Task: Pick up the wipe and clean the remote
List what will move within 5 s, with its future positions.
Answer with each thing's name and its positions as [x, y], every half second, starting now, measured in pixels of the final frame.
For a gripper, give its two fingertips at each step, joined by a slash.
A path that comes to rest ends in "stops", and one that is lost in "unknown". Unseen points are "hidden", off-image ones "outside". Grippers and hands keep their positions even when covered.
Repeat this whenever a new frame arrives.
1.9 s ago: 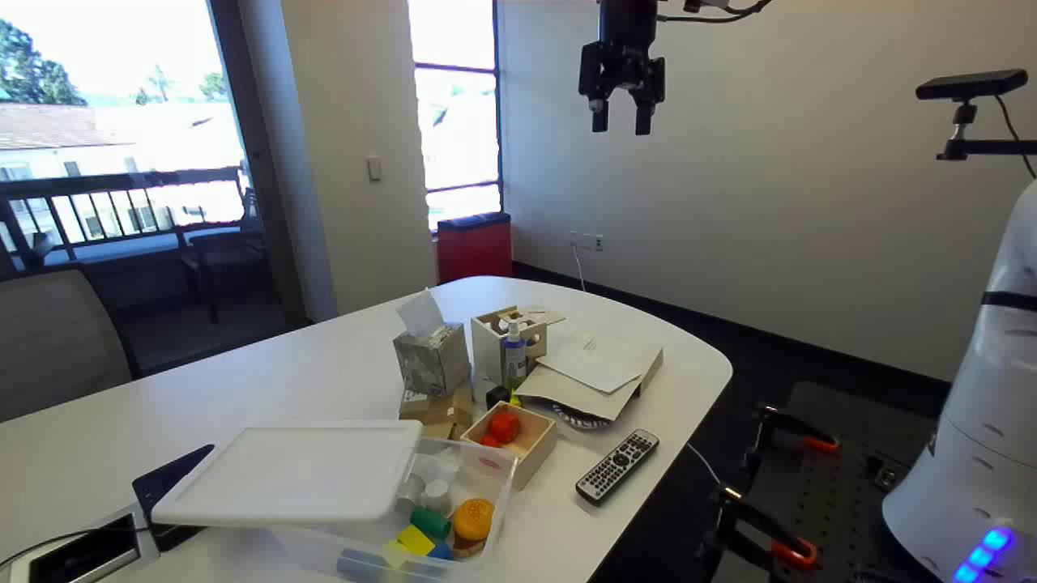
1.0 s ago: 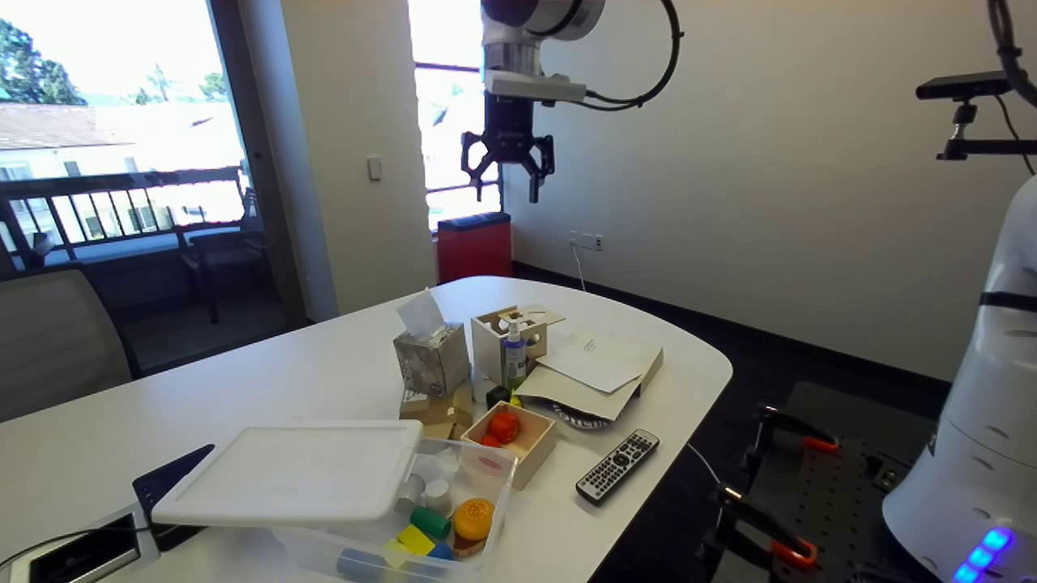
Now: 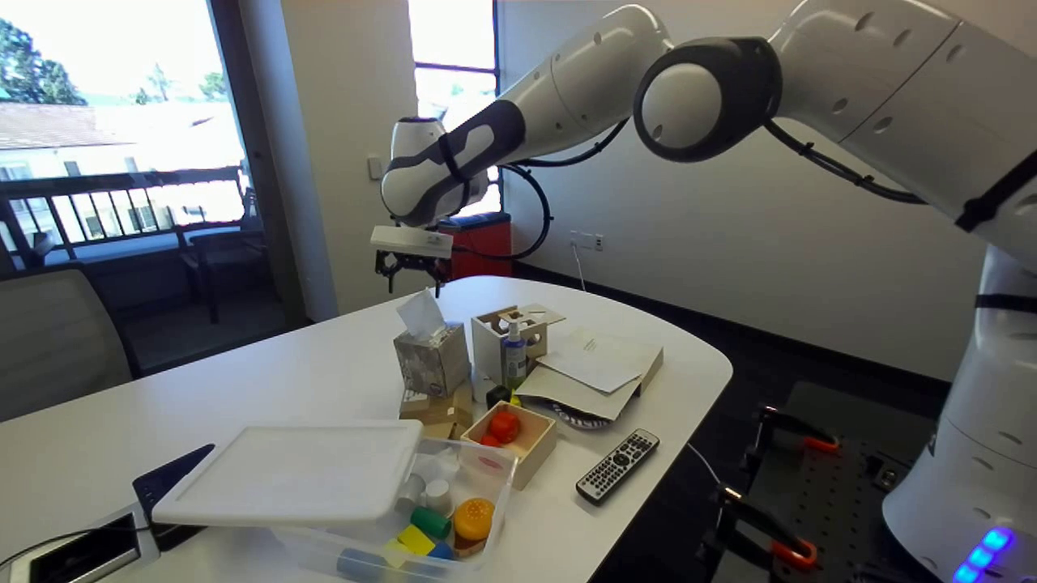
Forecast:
white tissue wipe: [421, 314] [420, 309] [419, 303] [418, 296] [414, 251] [457, 239] [483, 261] [493, 293] [515, 327] [567, 368] [620, 408]
gripper: [435, 294]/[393, 290] [428, 306]/[404, 303] [419, 300]/[418, 300] [419, 267]/[419, 267] [415, 213]/[415, 213] [474, 195]/[474, 195] [498, 228]/[498, 228] [511, 258]/[511, 258] [527, 289]/[527, 289] [586, 335]/[586, 335] [675, 400]/[675, 399]

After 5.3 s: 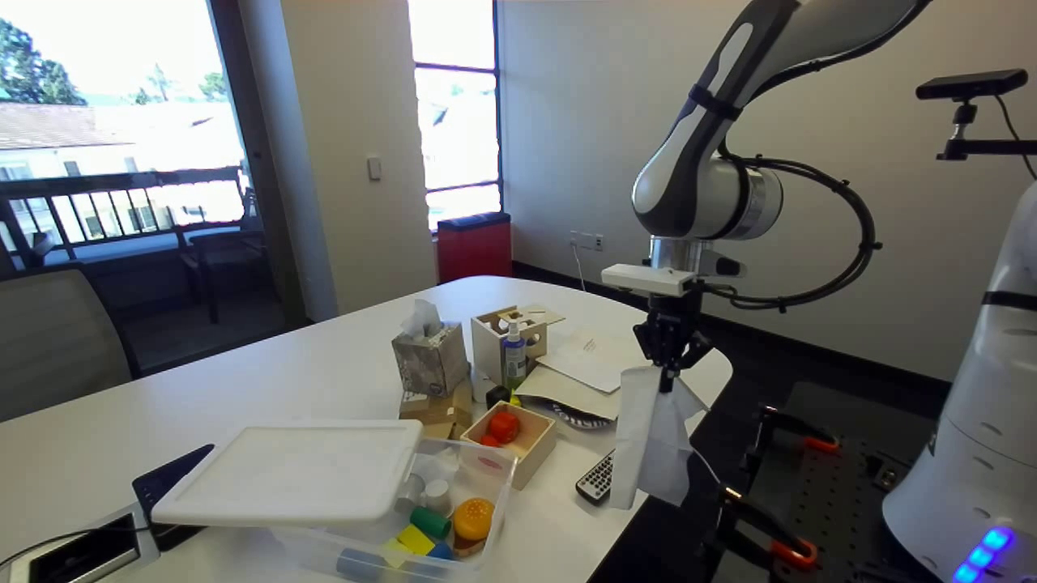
white tissue wipe: [655, 436] [633, 444] [615, 456] [602, 475] [610, 482] [632, 471] [648, 459] [643, 453] [626, 449] [609, 453] [593, 462]
gripper: [665, 391]/[664, 391] [629, 388]/[629, 387] [610, 423]/[609, 422] [581, 447]/[581, 447] [590, 464]/[590, 464] [616, 445]/[616, 445] [632, 432]/[632, 432] [645, 420]/[644, 420] [608, 421]/[607, 421] [577, 440]/[577, 440] [554, 463]/[553, 462]

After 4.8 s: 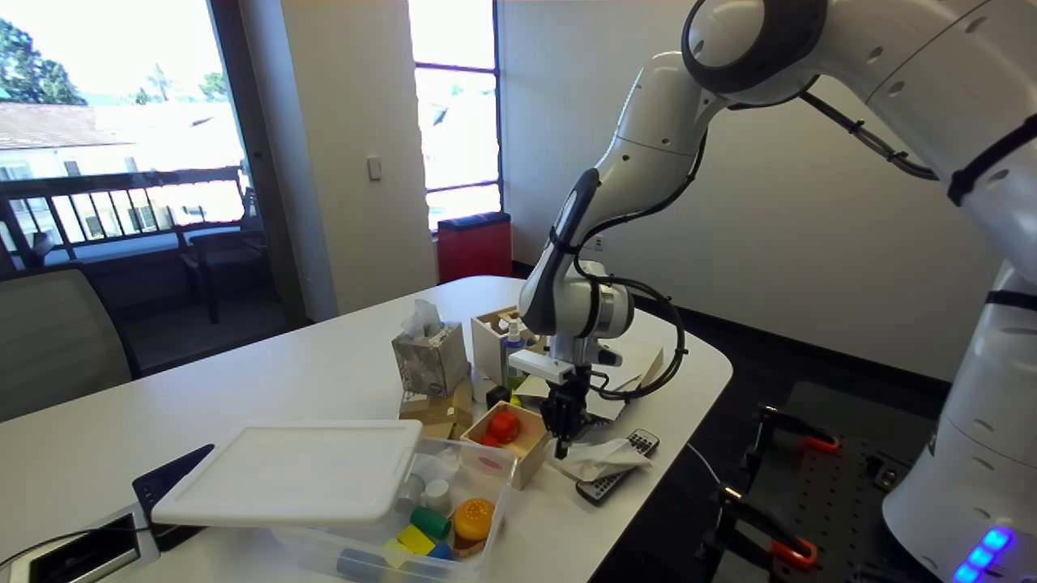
white tissue wipe: [598, 460] [590, 467] [598, 480] [620, 485] [639, 478] [658, 463] [661, 451] [647, 452] [632, 456] [606, 463] [517, 424]
gripper: [562, 457]/[561, 457] [548, 466]/[548, 466] [576, 478]/[576, 478] [601, 467]/[601, 467] [626, 455]/[626, 455] [649, 443]/[649, 443] [651, 425]/[651, 425] [624, 435]/[624, 435] [596, 454]/[595, 453] [566, 451]/[566, 450] [492, 387]/[491, 387]

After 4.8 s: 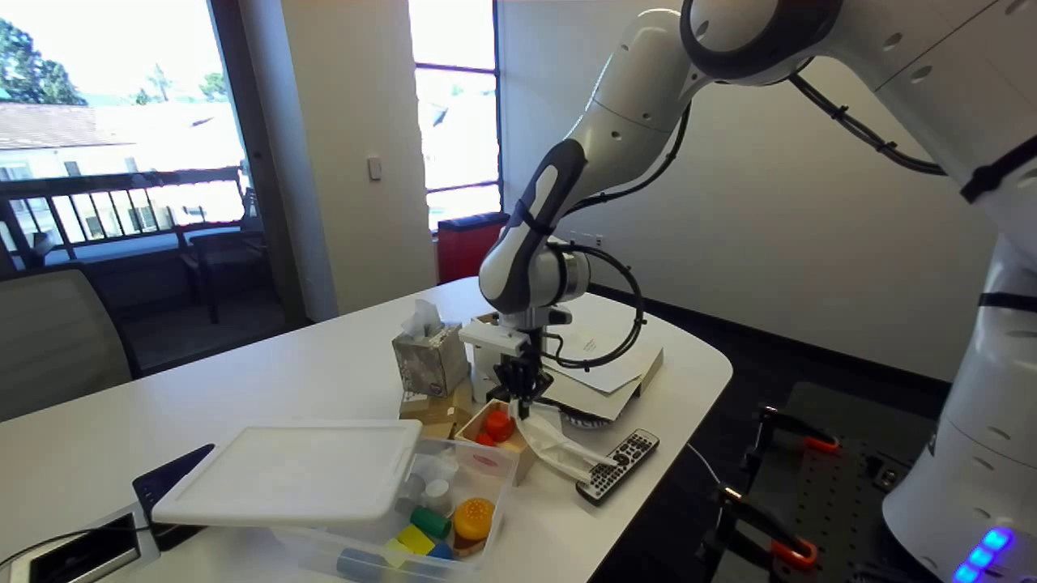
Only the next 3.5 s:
white tissue wipe: [557, 447] [460, 395] [415, 421] [428, 445] stops
gripper: [525, 418]/[524, 418] [443, 352]/[442, 352] [412, 382]/[411, 382] [437, 433]/[436, 433] [446, 446]/[438, 445] [433, 408]/[398, 403] [414, 345]/[366, 333] [436, 308]/[394, 295]

